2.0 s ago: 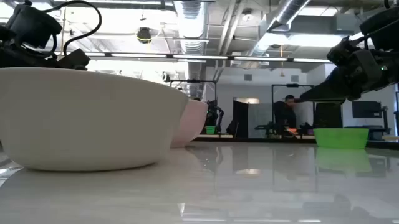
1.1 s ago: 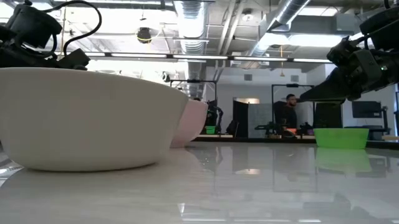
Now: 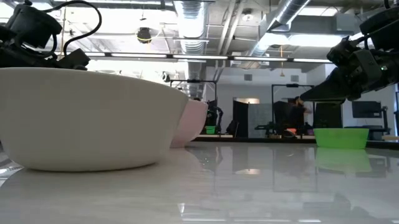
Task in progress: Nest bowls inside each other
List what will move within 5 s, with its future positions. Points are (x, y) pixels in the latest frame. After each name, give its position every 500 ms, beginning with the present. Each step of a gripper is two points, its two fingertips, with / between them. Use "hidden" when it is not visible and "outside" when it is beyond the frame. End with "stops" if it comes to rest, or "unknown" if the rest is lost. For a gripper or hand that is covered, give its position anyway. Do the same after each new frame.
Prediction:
white bowl: (90, 118) (90, 118) (90, 118) (90, 118) (90, 118) (90, 118) (91, 118) (94, 43) (136, 62) (161, 100) (161, 104)
robot's right gripper: (300, 100)/(300, 101) (300, 100)/(300, 101) (286, 40)/(285, 42) (200, 9)/(201, 16) (151, 38)/(167, 55) (149, 105)/(169, 113) (149, 120)/(161, 123) (141, 53)/(142, 54) (163, 62)/(163, 62) (184, 89)/(184, 89) (185, 98)/(185, 98)

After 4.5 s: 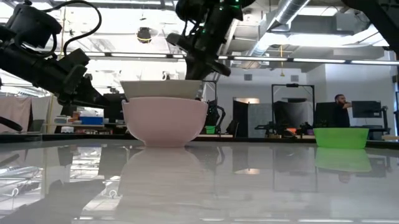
robot's right gripper: (184, 89)/(184, 89) (185, 98)/(185, 98) (184, 97)/(186, 98) (186, 98)/(194, 99) (184, 84)/(197, 89) (242, 61)/(259, 68) outside outside outside outside (392, 98)/(393, 99)

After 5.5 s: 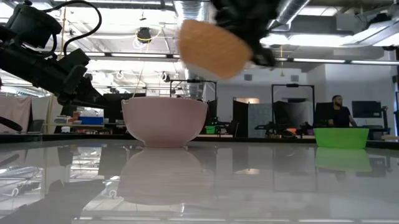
wooden bowl: (214, 50) (160, 83) (158, 103) hidden hidden hidden hidden hidden hidden hidden hidden
robot's right gripper: (223, 72)/(223, 73) (172, 92)/(173, 92) (172, 109)/(173, 109) (177, 111)/(178, 111) (178, 122)/(179, 122) (173, 119)/(185, 123) (185, 92)/(197, 97) (223, 83)/(230, 85) (285, 99)/(297, 98) (315, 126)/(327, 123) (317, 144)/(326, 140)

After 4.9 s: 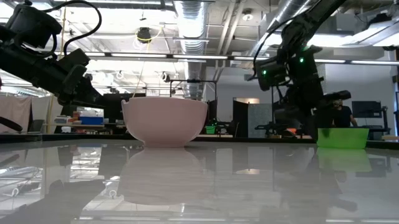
green bowl: (341, 138) (340, 131) (259, 84) (176, 72) (169, 84) (162, 96) (167, 102) hidden hidden hidden hidden
robot's right gripper: (315, 142)/(326, 137) (319, 140)/(320, 139) (237, 84)/(237, 84) (140, 67)/(140, 67) (144, 81)/(144, 81) (143, 88)/(143, 88) (153, 101)/(153, 101) (151, 101)/(156, 102) (150, 88)/(160, 91) (178, 58)/(182, 62) (222, 26)/(224, 30)

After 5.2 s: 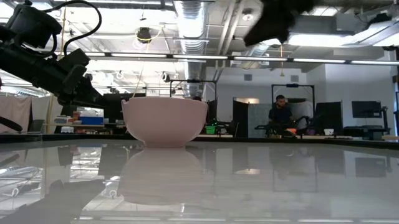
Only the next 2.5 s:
robot's right gripper: (241, 37)/(243, 42) (276, 64)/(275, 70) (292, 74)/(291, 75) (296, 57)/(295, 57) (297, 62)/(296, 64) (304, 95)/(303, 96)

